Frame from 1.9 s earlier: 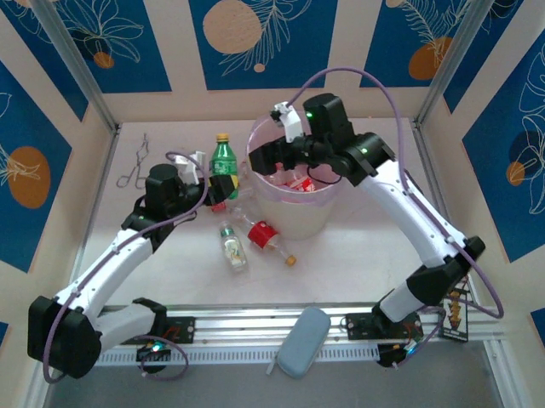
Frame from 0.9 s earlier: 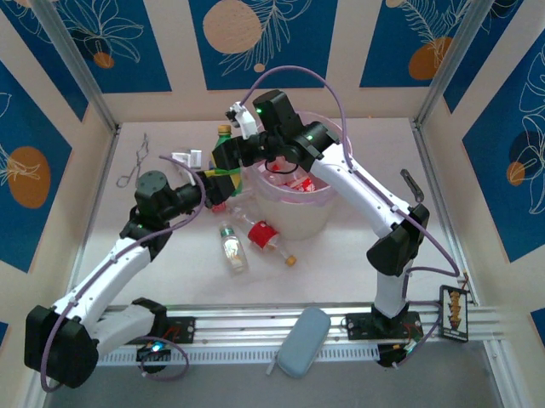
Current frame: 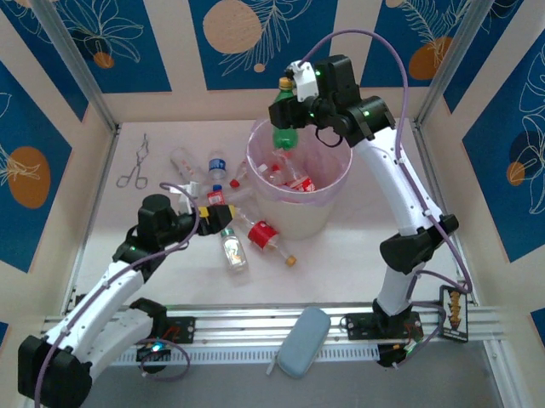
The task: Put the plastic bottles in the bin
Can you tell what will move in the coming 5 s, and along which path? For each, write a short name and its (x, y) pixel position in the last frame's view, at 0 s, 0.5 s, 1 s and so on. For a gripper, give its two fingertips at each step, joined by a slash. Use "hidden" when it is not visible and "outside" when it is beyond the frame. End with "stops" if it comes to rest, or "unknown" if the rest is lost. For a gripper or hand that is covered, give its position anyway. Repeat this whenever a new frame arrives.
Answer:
green bottle with yellow cap: (285, 116) (308, 154) (312, 168) (312, 172) (319, 174) (324, 177) stops
white bin with pink liner: (299, 174) (299, 174) (298, 174) (293, 175) (298, 173) (306, 171) (310, 168) stops
robot's left gripper: (213, 207)/(232, 206) (225, 203)/(241, 196) (235, 194)/(248, 186) (239, 198)/(253, 189) (244, 198)/(258, 190) (253, 194)/(268, 187) (241, 187)/(262, 183) (207, 229)/(231, 217) (216, 257)/(240, 243) (223, 260)/(247, 246) (216, 269)/(240, 256)
robot's right gripper: (278, 109)/(296, 104) (302, 149)/(319, 140) (304, 166)/(319, 157) (294, 169)/(316, 155) (286, 164)/(311, 149) (306, 157)/(333, 149) (316, 147)/(344, 143) stops

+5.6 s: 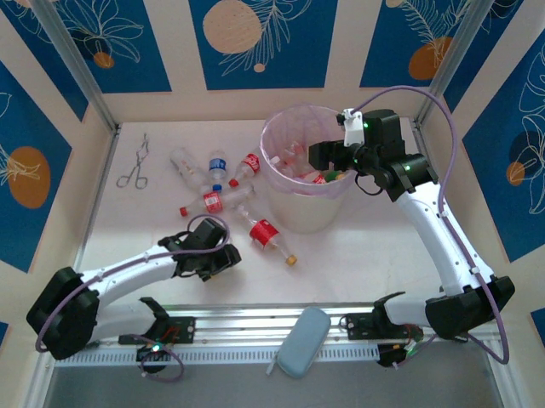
small clear bottle with white cap: hidden (227, 212) (234, 179) (238, 170) (238, 167) (272, 138) (290, 144) (304, 157) (300, 165) (300, 165) (310, 158)
red-label bottle with yellow cap: (263, 233) (261, 234) (258, 238) (254, 242) stops
robot's left gripper: (218, 266)/(235, 257) (220, 234)/(236, 229) (234, 193)/(249, 195) (239, 192)/(253, 194) (233, 188)/(254, 193) (225, 197)/(246, 198) (240, 174)/(262, 172) (245, 154)/(270, 153) (253, 151)/(274, 150) stops
robot's right gripper: (318, 148)/(345, 147) (283, 158)/(309, 152) (236, 164)/(261, 154) (236, 154)/(252, 149) (237, 146)/(249, 143) (263, 111)/(276, 107) (324, 114)/(337, 114) (303, 139)/(315, 137) (290, 155)/(302, 154) (284, 157)/(299, 156) (300, 141)/(322, 140)

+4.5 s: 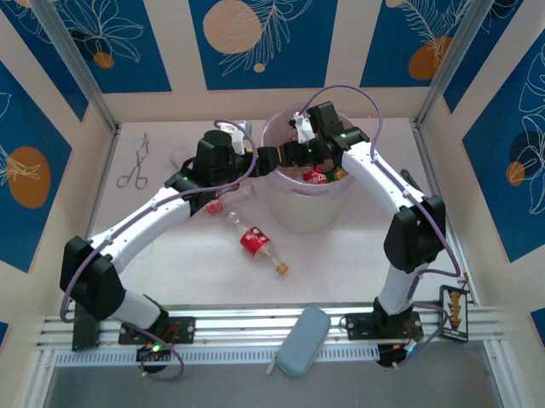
small clear bottle with white cap: (300, 165) (310, 158) (311, 158) (314, 155) (315, 155) (315, 155) (315, 155) (315, 155) (315, 155) hidden hidden
red-label bottle with yellow cap: (254, 241) (254, 241) (254, 241) (254, 241) (254, 241) (254, 241) (254, 243) (252, 247) (247, 208) (244, 195) (241, 192)
robot's left gripper: (254, 150)/(275, 149) (253, 150)/(274, 149) (252, 149)/(273, 148) (209, 151)/(237, 147) (217, 231)/(240, 216) (237, 242)/(256, 222) (243, 251)/(259, 229) (246, 248)/(256, 233) (246, 208)/(258, 200) (239, 186)/(252, 188) (238, 184)/(249, 189)
robot's right gripper: (284, 157)/(299, 156) (299, 142)/(321, 141) (297, 149)/(312, 148) (321, 134)/(346, 134) (341, 152)/(368, 154) (343, 154)/(370, 157) (345, 157)/(371, 160) (346, 158)/(373, 161) (328, 167)/(353, 168) (274, 160)/(298, 152) (236, 160)/(261, 150)

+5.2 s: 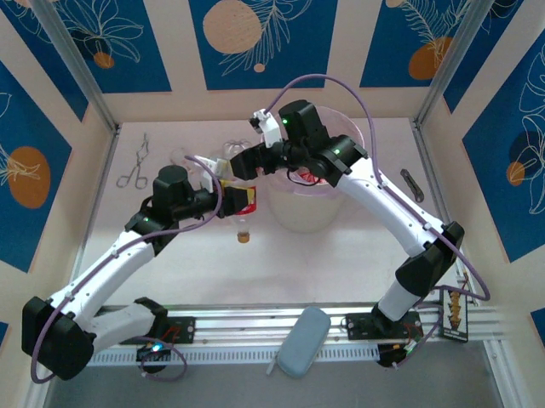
red-label bottle with yellow cap: (240, 190) (242, 188) (245, 185) (250, 177) (297, 118) (323, 126) (315, 139) (310, 150) (310, 154) (308, 158) (305, 159)
robot's left gripper: (240, 183)/(250, 188) (246, 180)/(254, 184) (249, 178)/(256, 182) (238, 174)/(251, 185) (235, 164)/(249, 176) (244, 145)/(265, 150) (254, 147)/(273, 151) stops
robot's right gripper: (236, 159)/(259, 150) (234, 155)/(253, 148) (234, 153)/(247, 148) (240, 144)/(255, 139) (302, 83)/(321, 81) (324, 93)/(344, 93) (307, 121)/(325, 120) (296, 129)/(317, 129) (306, 130)/(330, 127) (305, 147)/(322, 145) (298, 147)/(313, 145)

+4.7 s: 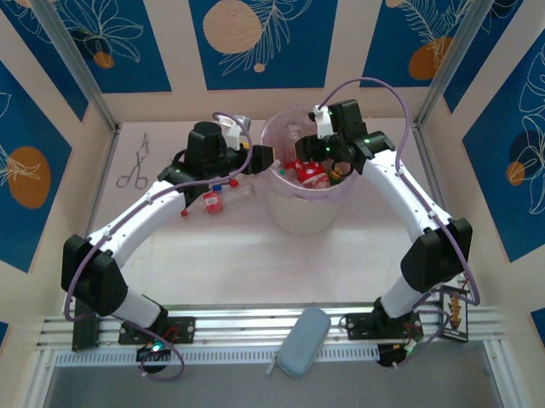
large cola bottle with red cap: (219, 201) (219, 201) (219, 201) (219, 201) (219, 201) (219, 202) (220, 205) (218, 203) (213, 193) (208, 183) (212, 174)
robot's left gripper: (254, 146)/(273, 149) (254, 145)/(273, 149) (234, 136)/(259, 140) (179, 144)/(208, 145) (192, 175)/(219, 180) (197, 195)/(223, 200) (196, 216)/(220, 218) (198, 213)/(225, 216) (207, 212)/(224, 214) (194, 199)/(212, 200) (204, 174)/(218, 176)
robot's right gripper: (304, 148)/(319, 146) (297, 146)/(314, 143) (305, 130)/(327, 127) (329, 144)/(353, 144) (348, 171)/(371, 175) (352, 176)/(374, 180) (349, 175)/(371, 179) (349, 175)/(370, 180) (349, 175)/(370, 180) (323, 165)/(345, 166) (257, 137)/(281, 132)

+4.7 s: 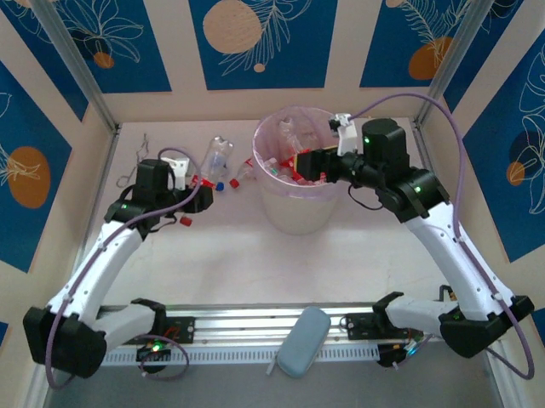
large cola bottle with red cap: (206, 178) (215, 171) (225, 164) (256, 133) (302, 97) (337, 104) (334, 126) (329, 146) (324, 158) stops
robot's left gripper: (191, 191)/(208, 191) (212, 172)/(226, 175) (219, 172)/(231, 176) (198, 163)/(223, 170) (199, 153)/(226, 155) (234, 146)/(263, 152) (244, 148)/(270, 153) stops
robot's right gripper: (301, 153)/(322, 151) (240, 128)/(264, 123) (228, 122)/(246, 119) (238, 102)/(255, 98) (329, 60)/(350, 59) (346, 78)/(368, 77) (338, 97)/(359, 93) (323, 118)/(340, 113) (300, 133)/(323, 124) (317, 121)/(339, 113) (316, 125)/(331, 120)

